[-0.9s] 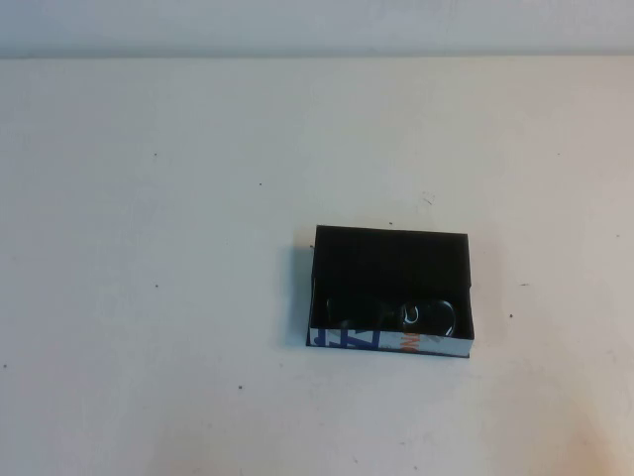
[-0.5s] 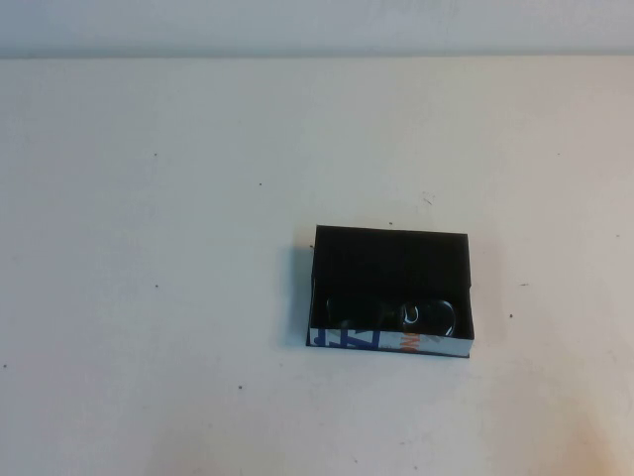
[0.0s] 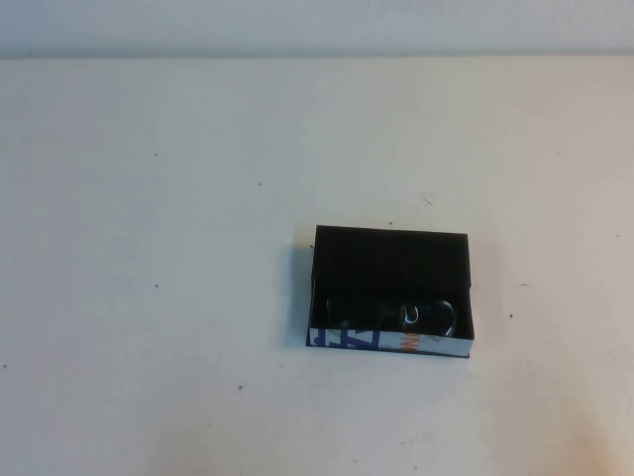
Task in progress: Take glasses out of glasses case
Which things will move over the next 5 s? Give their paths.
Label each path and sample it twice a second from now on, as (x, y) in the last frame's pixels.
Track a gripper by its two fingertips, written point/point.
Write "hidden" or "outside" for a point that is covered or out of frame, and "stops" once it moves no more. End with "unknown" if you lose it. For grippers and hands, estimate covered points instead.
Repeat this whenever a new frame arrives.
black glasses case with printed side: (391, 292) (391, 292) (391, 292) (391, 292) (391, 292) (391, 292) (394, 302) stops
robot's right gripper: outside outside outside outside outside outside (447, 276)/(447, 276) (386, 324)/(389, 301) (382, 330)/(385, 311) (389, 327)/(395, 300) (387, 327)/(395, 296)

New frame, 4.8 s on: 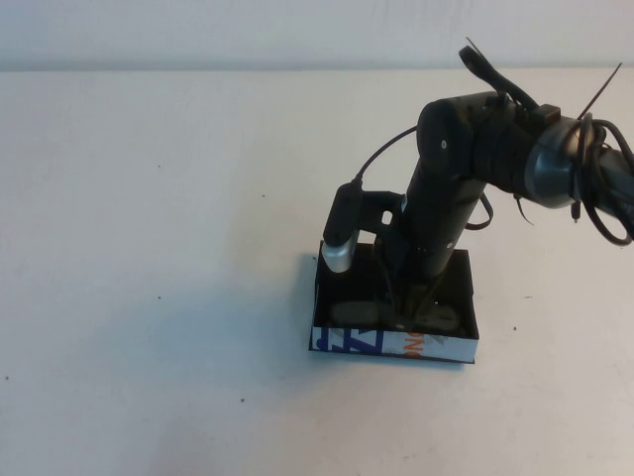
black-framed glasses: (394, 316) (393, 321) (392, 323) (392, 320) (477, 277) (561, 294) (585, 370) (574, 373) (574, 370) stops
black glasses case with printed side: (394, 302) (394, 302) (393, 301) (393, 301) (392, 291) (391, 284) stops
robot's right gripper: (387, 326)/(395, 296) (383, 308)/(391, 277) (381, 320)/(389, 290) (383, 326)/(386, 315) (405, 226)/(408, 223) (607, 298)/(613, 299) (589, 359)/(594, 360) (578, 342)/(602, 345) outside outside outside

